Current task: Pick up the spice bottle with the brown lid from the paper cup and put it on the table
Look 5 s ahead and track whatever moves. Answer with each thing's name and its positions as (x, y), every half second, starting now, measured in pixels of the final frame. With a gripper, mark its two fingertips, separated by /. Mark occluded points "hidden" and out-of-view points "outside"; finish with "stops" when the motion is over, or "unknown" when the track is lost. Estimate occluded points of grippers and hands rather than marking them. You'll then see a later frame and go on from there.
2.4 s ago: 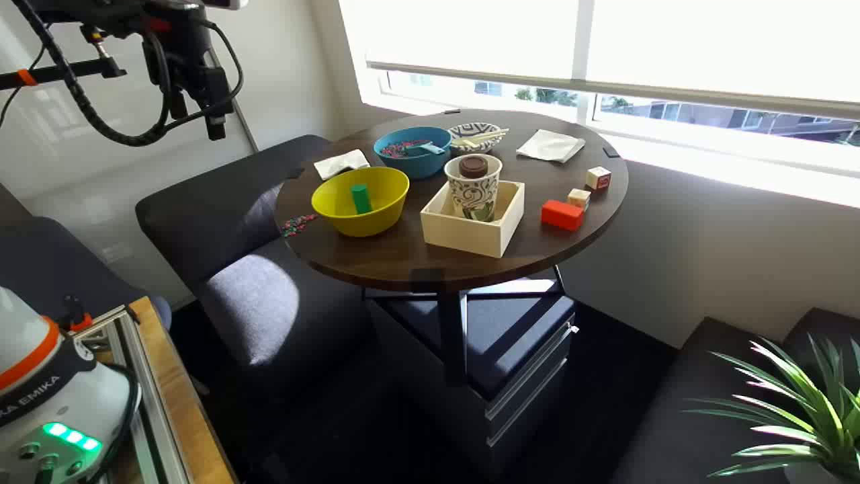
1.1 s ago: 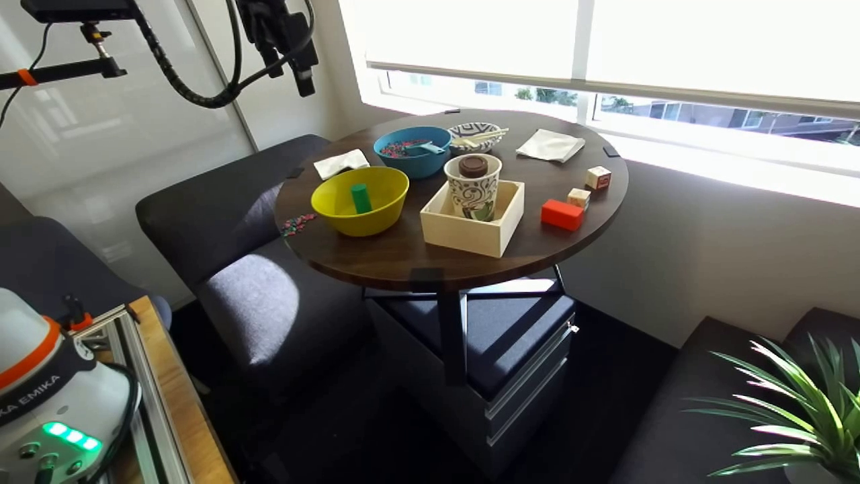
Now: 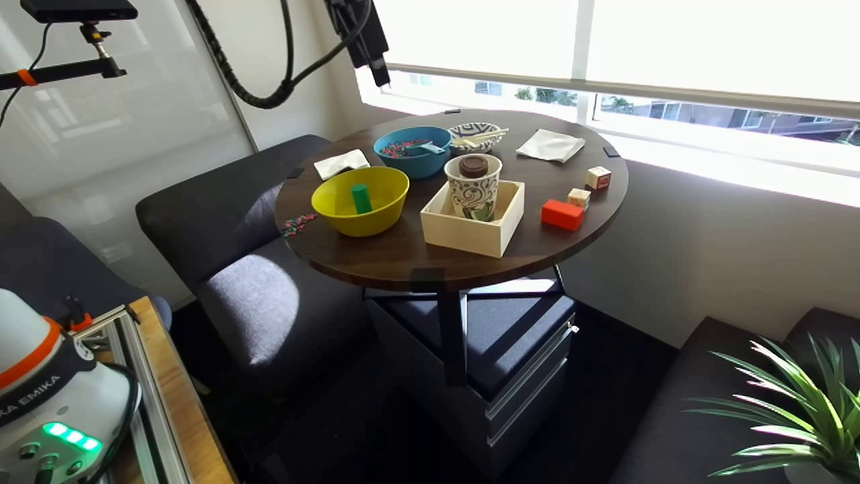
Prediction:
gripper: (382, 85)/(361, 69) (452, 129)/(433, 106) (461, 138)/(442, 114) (469, 171)/(453, 140) (476, 172)/(462, 140) (482, 177)/(469, 144) (478, 179)/(466, 146) (470, 179)/(458, 146) (469, 179)/(456, 146) (468, 182)/(458, 151) (471, 184)/(463, 160)

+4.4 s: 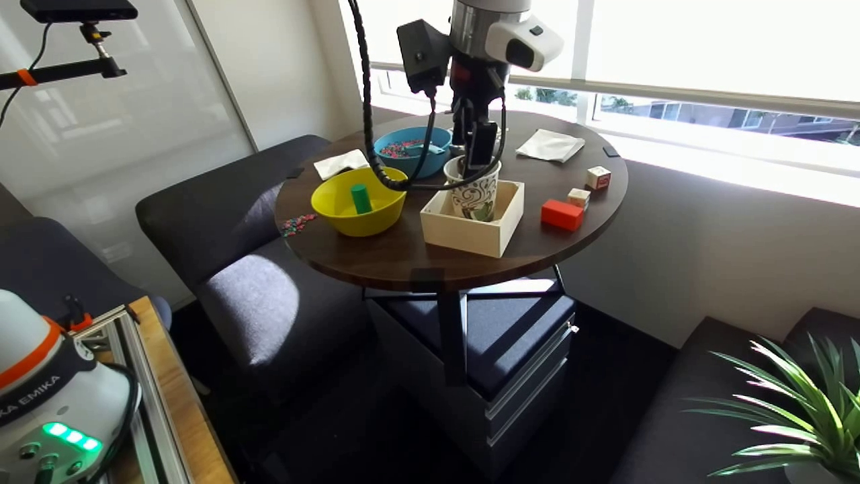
spice bottle with brown lid: (473, 191) (474, 192) (475, 189) (481, 174) (481, 118) (450, 87) (446, 110) (466, 140) (464, 157) (473, 153) (482, 150)
gripper: (469, 181)/(458, 149) (470, 184)/(462, 160) (472, 183)/(466, 161) (479, 170)/(472, 153) (483, 103)/(472, 90) (444, 59)/(431, 50) (443, 95)/(433, 88) (464, 129)/(458, 121) (460, 146)/(457, 136) (471, 138)/(468, 127) (481, 139)/(477, 128)

